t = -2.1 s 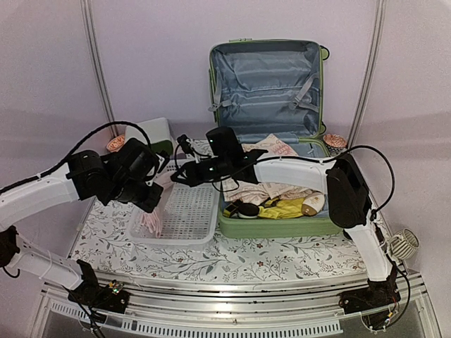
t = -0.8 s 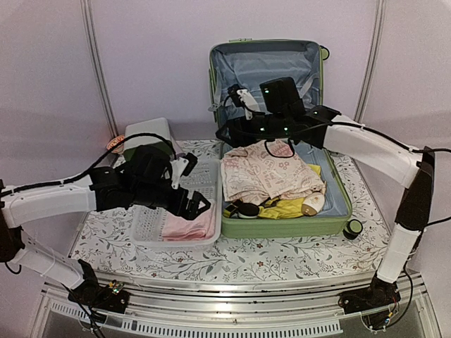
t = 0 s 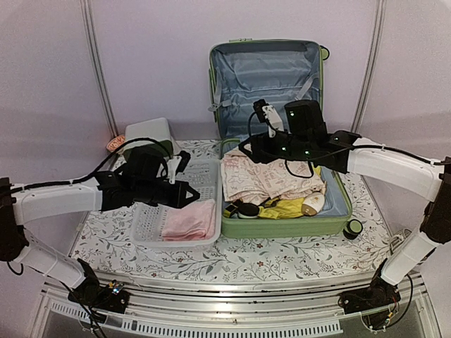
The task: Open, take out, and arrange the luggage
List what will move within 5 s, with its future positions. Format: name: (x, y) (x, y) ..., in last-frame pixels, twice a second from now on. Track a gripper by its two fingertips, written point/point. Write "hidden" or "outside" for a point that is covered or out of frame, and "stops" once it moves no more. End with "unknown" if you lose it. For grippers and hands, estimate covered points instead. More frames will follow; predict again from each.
plain pink towel: (190, 220) (188, 221) (186, 221) (185, 221) (185, 221) (185, 221) (184, 221) (179, 222) stops
robot's left gripper: (199, 196)/(199, 196) (210, 218)/(210, 218) (208, 224)/(208, 224) (182, 201)/(199, 205) (136, 194)/(162, 197) (131, 195)/(152, 197) (136, 203)/(145, 204) (130, 200)/(140, 201) (137, 197)/(151, 198) (134, 172)/(151, 174) (143, 167)/(159, 169)
robot's right gripper: (240, 147)/(254, 142) (247, 150)/(260, 146) (248, 154)/(262, 150) (257, 146)/(271, 143) (261, 148)/(275, 146) (260, 149)/(274, 147) (260, 149)/(274, 147) (261, 149)/(274, 147) (269, 152)/(282, 150) (271, 172)/(283, 169) (267, 188)/(279, 182)

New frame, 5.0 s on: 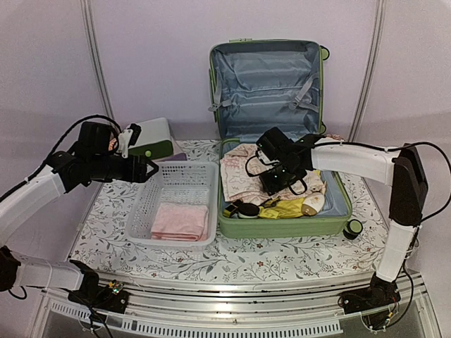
cream garment with pink print: (268, 173) (268, 173) (263, 171) (258, 174) (258, 175) (259, 174) (262, 173) (265, 169) (269, 164) stops
robot's left gripper: (143, 167)/(159, 169) (144, 167)/(160, 169) (146, 166)/(161, 168) (154, 167)/(168, 169) (180, 177)/(193, 180) (222, 167)/(234, 172) (245, 176)/(256, 179) (244, 176)/(255, 179) (233, 151)/(249, 157) (242, 149)/(265, 169) (255, 158)/(277, 179)
robot's right gripper: (266, 189)/(278, 183) (275, 184)/(279, 181) (248, 159)/(248, 159) (232, 180)/(232, 179) (224, 188)/(236, 186) (271, 153)/(287, 155) (293, 174)/(305, 181) (290, 183)/(292, 186) (296, 147)/(297, 149) (293, 142)/(294, 145) (293, 143)/(294, 145)

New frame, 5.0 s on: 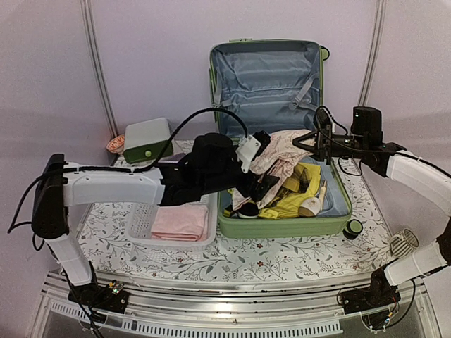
cream garment with pink print: (269, 165) (269, 165) (270, 159) (247, 151) (224, 143) (194, 151) (182, 159) (182, 171) (180, 190) (178, 208) (176, 210)
robot's left gripper: (255, 158)/(278, 179) (261, 168)/(284, 189) (262, 178)/(273, 188) (252, 171)/(253, 172) (200, 150)/(201, 152) (160, 151)/(161, 153) (155, 153)/(156, 155) (160, 170)/(161, 171) (163, 191)/(163, 193) (162, 185)/(162, 218) (148, 161)/(161, 192)
robot's right gripper: (293, 143)/(294, 145) (293, 143)/(294, 145) (293, 143)/(294, 145) (287, 135)/(287, 137) (248, 123)/(248, 125) (205, 132)/(206, 134) (197, 149)/(198, 151) (200, 169)/(202, 171) (198, 190)/(201, 191) (187, 213)/(200, 213) (181, 217)/(194, 215)

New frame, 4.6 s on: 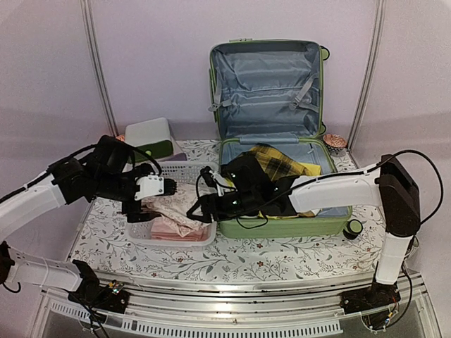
robot's left gripper: (160, 183)/(161, 216) (143, 154)/(162, 179) (154, 170)/(173, 175) (185, 190)/(190, 189) (201, 214)/(201, 214) (194, 219)/(194, 219) (200, 210)/(200, 210) (197, 217)/(197, 217) (191, 203)/(191, 203) (185, 187)/(185, 187) (152, 168)/(171, 169)
robot's right gripper: (188, 216)/(201, 215) (178, 219)/(191, 216) (192, 221)/(214, 214) (217, 191)/(239, 186) (227, 185)/(249, 182) (231, 183)/(252, 180) (236, 183)/(257, 182) (237, 184)/(258, 182) (242, 186)/(262, 183) (249, 181)/(270, 180) (260, 157)/(288, 156)

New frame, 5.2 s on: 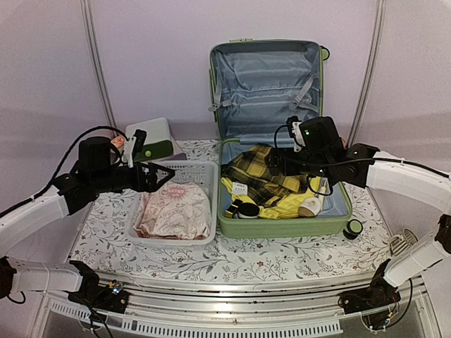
robot's left gripper: (158, 171)/(174, 173) (188, 174)/(200, 182) (207, 172)/(219, 184) (233, 173)/(248, 182) (241, 164)/(258, 168) (218, 153)/(234, 156) (208, 154)/(224, 157) (206, 156)/(222, 160) (208, 159)/(224, 163) (212, 159)/(228, 163) (218, 160)/(232, 163)
robot's right gripper: (266, 159)/(294, 158) (295, 152)/(321, 155) (305, 154)/(328, 161) (302, 163)/(323, 168) (289, 173)/(305, 175) (263, 184)/(279, 175) (261, 178)/(264, 175) (268, 156)/(269, 156) (264, 166)/(265, 165) (246, 176)/(254, 172) (264, 165)/(276, 162)

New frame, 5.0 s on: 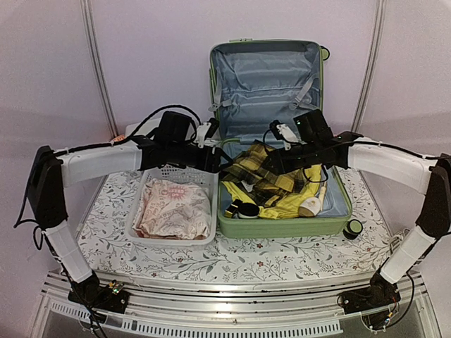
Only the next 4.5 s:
yellow and black plaid garment: (264, 172) (266, 170) (267, 170) (270, 171) (272, 171) (273, 170) (273, 169) (280, 169) (290, 170) (295, 170)
robot's left gripper: (218, 160)/(232, 163) (241, 171)/(251, 171) (228, 165)/(239, 167) (256, 163)/(266, 166) (248, 180)/(258, 183) (240, 178)/(250, 180) (238, 177)/(247, 180) (226, 170)/(237, 174) (253, 165)/(274, 181) (283, 176)/(300, 199)
robot's right gripper: (264, 165)/(276, 162) (268, 185)/(268, 185) (273, 170)/(276, 171) (302, 164)/(307, 166) (299, 171)/(310, 174) (296, 162)/(308, 167) (294, 166)/(297, 168) (302, 152)/(302, 153) (315, 161)/(316, 162) (318, 157)/(319, 158)

